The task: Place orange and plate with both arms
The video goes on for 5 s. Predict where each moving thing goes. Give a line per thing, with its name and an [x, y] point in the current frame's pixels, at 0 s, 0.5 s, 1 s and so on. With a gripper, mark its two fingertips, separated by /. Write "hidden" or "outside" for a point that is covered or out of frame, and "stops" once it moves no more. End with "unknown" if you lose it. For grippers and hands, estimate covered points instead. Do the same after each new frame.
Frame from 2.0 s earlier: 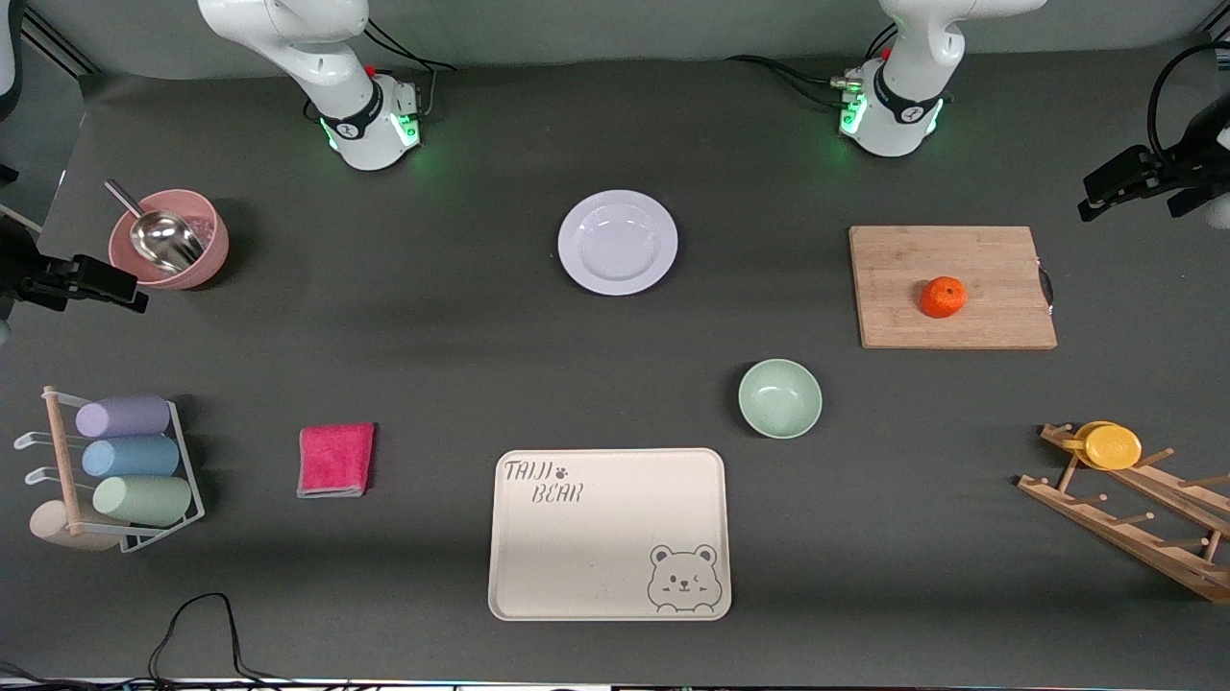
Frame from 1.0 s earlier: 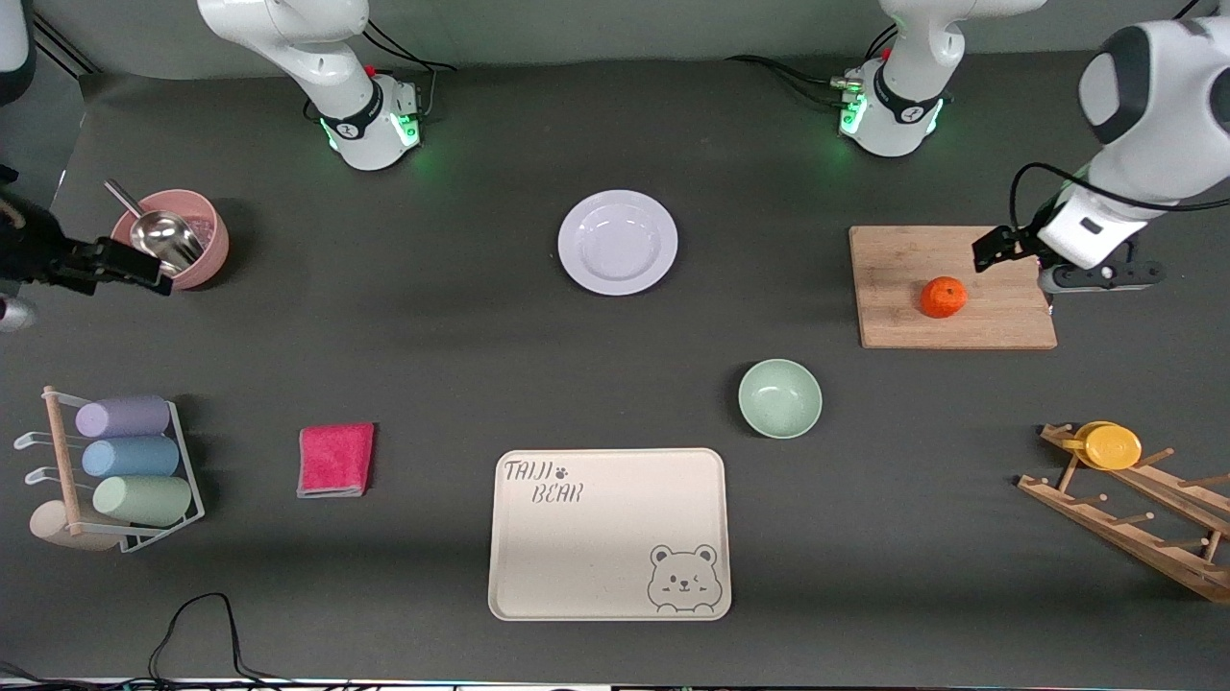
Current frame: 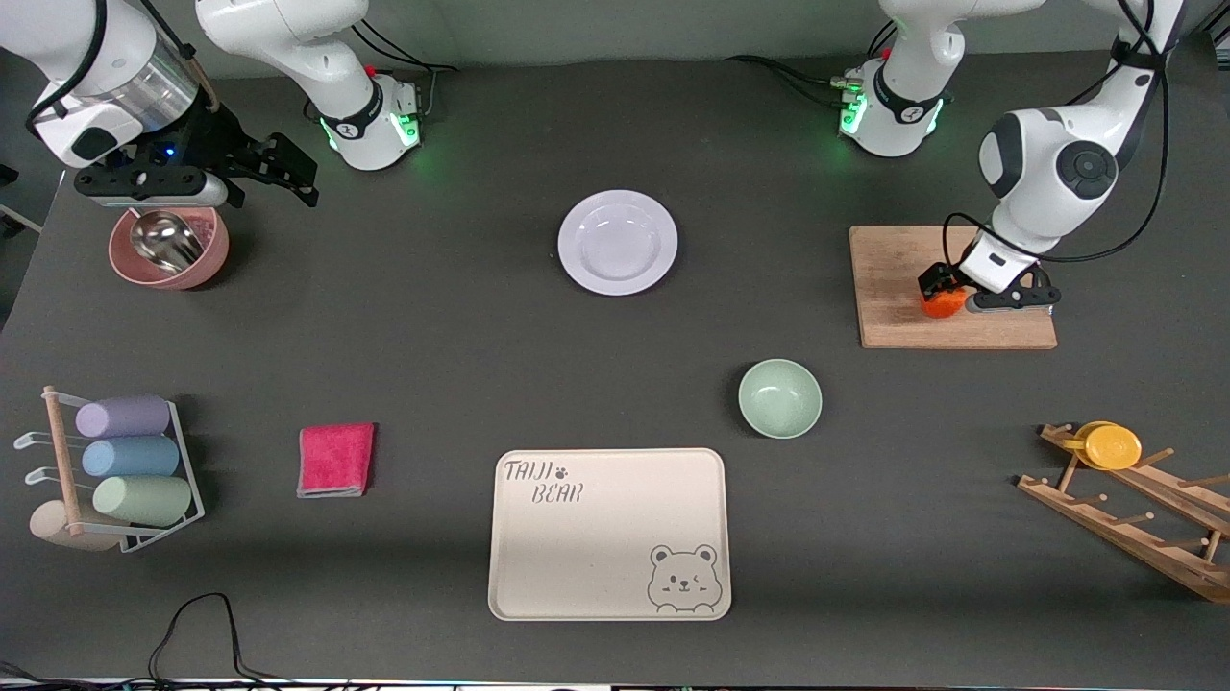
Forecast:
orange: [944, 298] [944, 298] [945, 296] [902, 279] [801, 243] [693, 201] [636, 203] [616, 224] [617, 228] hidden hidden
robot's left gripper: [928, 297]/[979, 293] [924, 300]/[970, 297] [928, 301]/[963, 299] [915, 280]/[953, 275] [785, 247]/[822, 239] [674, 196]/[710, 188] [618, 197]/[652, 191] [597, 226]/[629, 218] [602, 229]/[634, 223] [596, 237]/[642, 227] [647, 277]/[699, 262]
robot's right gripper: [243, 202]/[311, 202] [253, 203]/[306, 200] [301, 227]/[328, 211] [372, 242]/[384, 220] [410, 274]/[415, 248] [435, 286]/[437, 265] [450, 291]/[453, 270] [457, 288]/[458, 278] [457, 288]/[459, 278] [463, 281]/[463, 271] [465, 280]/[466, 270]

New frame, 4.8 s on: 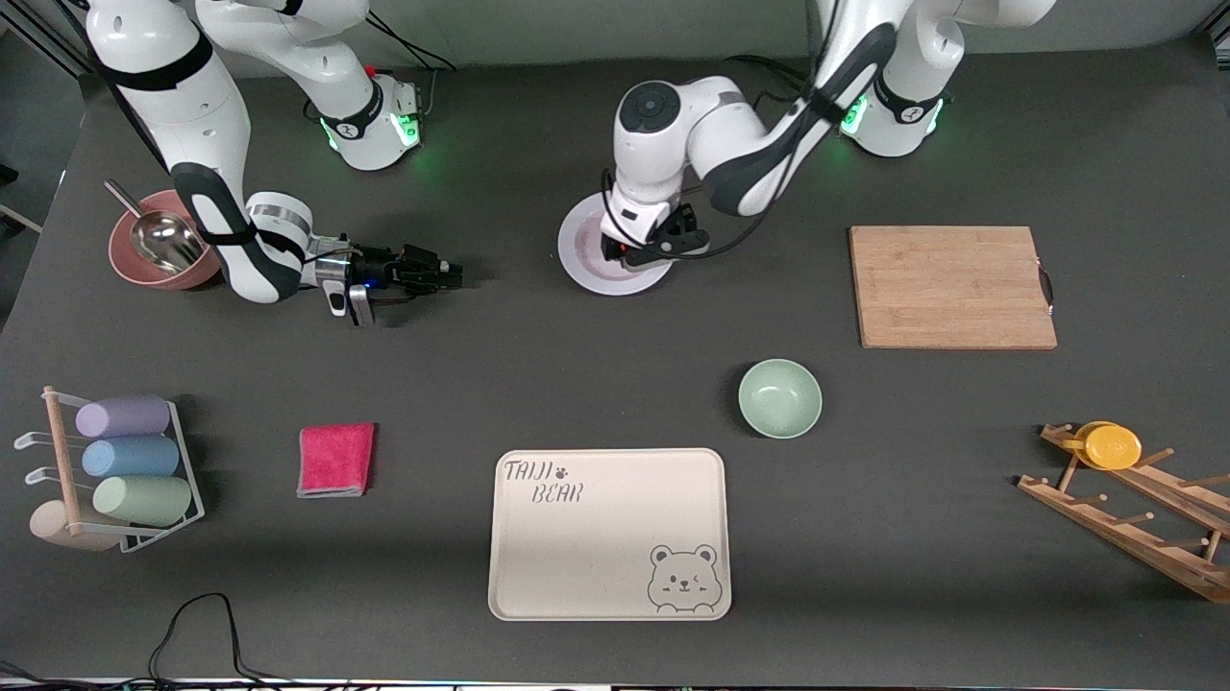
robot's left gripper: [623, 263]/[673, 248] [757, 312]/[815, 295] [929, 347]/[997, 326] [1027, 339]/[1099, 316] [1084, 324]/[1160, 307] [1068, 295]/[1146, 281] [1057, 286]/[1135, 273] [1052, 286]/[1129, 273] [1050, 286]/[1127, 274] [1054, 295]/[1132, 282] [1057, 297]/[1134, 285]
robot's right gripper: [463, 281]/[463, 271] [490, 278]/[490, 269] [513, 279]/[514, 270] [533, 279]/[535, 270] [544, 280]/[547, 270] [561, 276]/[565, 266] [572, 267]/[575, 257] [579, 260]/[579, 258] [581, 265]/[581, 264] [575, 282]/[575, 281] [545, 273]/[545, 271]

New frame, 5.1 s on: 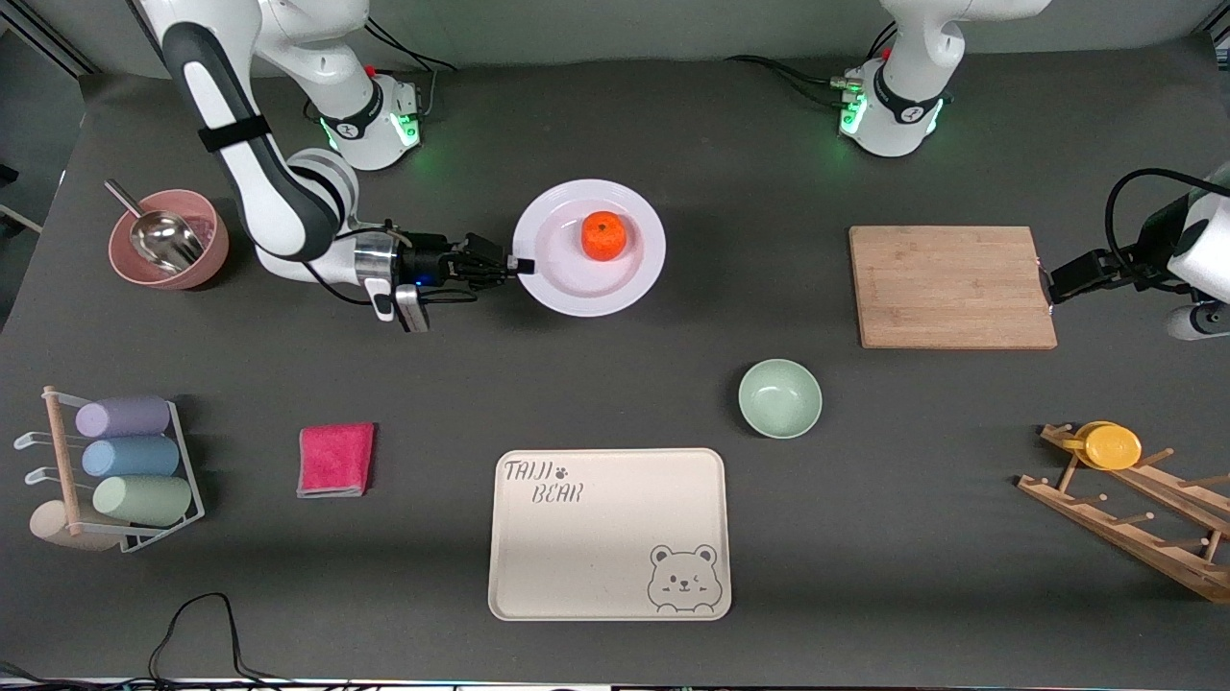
orange: [603, 236] [602, 251] [606, 359] [611, 447] [618, 489] [624, 527] stops
pale lavender plate: [590, 248] [586, 263] [591, 373] [595, 462] [601, 502] [605, 539] stops
robot's right gripper: [537, 269]/[537, 267] [532, 281]/[532, 279] [535, 390]/[535, 389] [529, 498]/[529, 498] [550, 549]/[551, 549] [550, 548]/[550, 548] [553, 543]/[553, 543] [553, 542]/[553, 541] [553, 541]/[554, 540] [548, 541]/[555, 539] [530, 547]/[539, 543]

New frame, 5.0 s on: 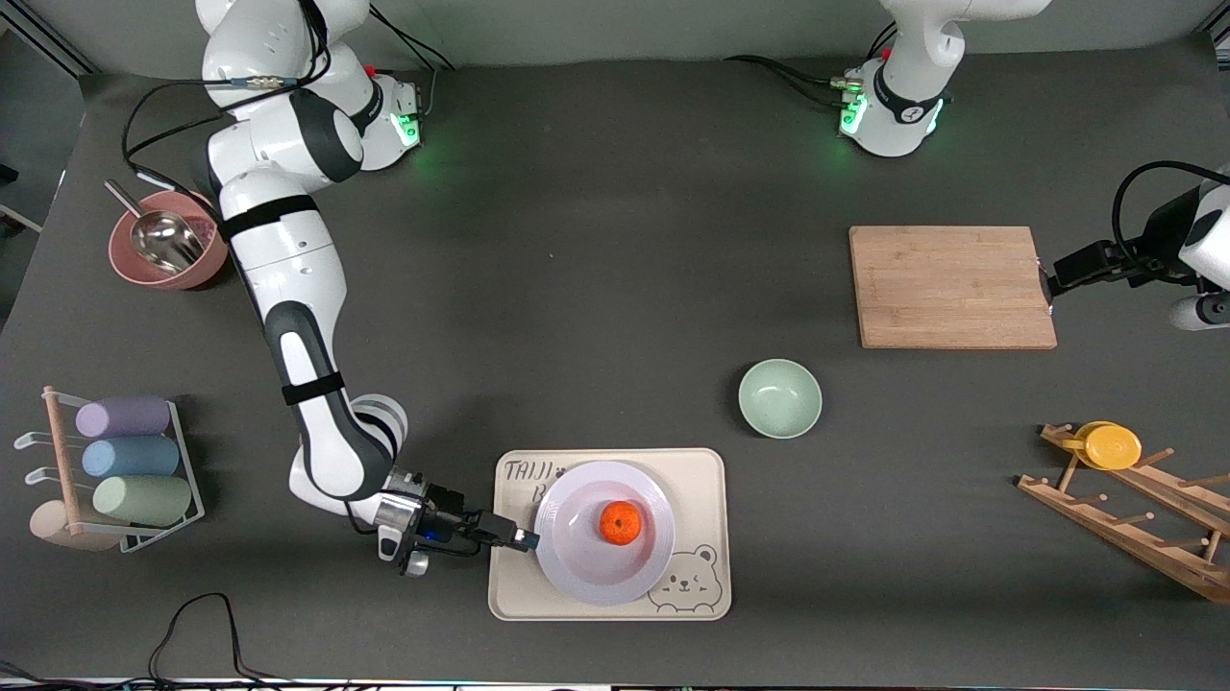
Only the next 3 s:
robot's right gripper: [531, 547]/[539, 543] [490, 529]/[501, 528] [384, 467]/[405, 457] [242, 391]/[290, 375] [150, 342]/[215, 335] [89, 320]/[159, 316] [76, 313]/[147, 313]

